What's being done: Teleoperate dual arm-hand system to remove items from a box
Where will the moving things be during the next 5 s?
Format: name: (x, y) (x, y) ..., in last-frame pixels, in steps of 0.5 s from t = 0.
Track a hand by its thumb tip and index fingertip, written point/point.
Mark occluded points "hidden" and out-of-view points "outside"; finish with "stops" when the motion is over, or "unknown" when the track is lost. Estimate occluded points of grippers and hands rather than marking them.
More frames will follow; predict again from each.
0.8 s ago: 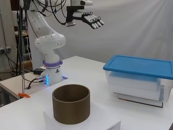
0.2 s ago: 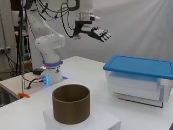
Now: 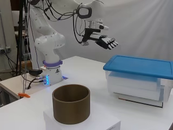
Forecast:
blue plastic lid: (143, 67) (143, 67) (145, 62) (150, 52) (134, 45) (116, 42) (103, 60) (97, 73) stops
red and white snack packet: hidden hidden (134, 68) (134, 68) (134, 68) (134, 68) (134, 68) (134, 68) (134, 67) (134, 65) (133, 63)
five-fingered robot hand: (106, 48)/(118, 44) (109, 57)/(121, 53) (114, 49)/(127, 47) (124, 35)/(137, 33) (121, 29)/(131, 26) (111, 23)/(119, 20) (109, 19)/(123, 16) (119, 30)/(133, 29) (126, 43)/(138, 43) (127, 50)/(140, 52) (129, 58)/(141, 61)

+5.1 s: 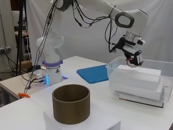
red and white snack packet: (133, 62) (109, 49) (88, 57) (73, 72) (61, 83) (64, 89) (66, 95) (68, 101) stops
five-fingered robot hand: (129, 59)/(141, 63) (106, 46)/(116, 48) (84, 55)/(94, 55) (68, 70)/(78, 71) (56, 81)/(66, 82) (75, 63)/(87, 63) (94, 46)/(107, 45) (113, 28)/(128, 26) (114, 23)/(125, 21) (113, 20)/(126, 18) (119, 22)/(133, 19)

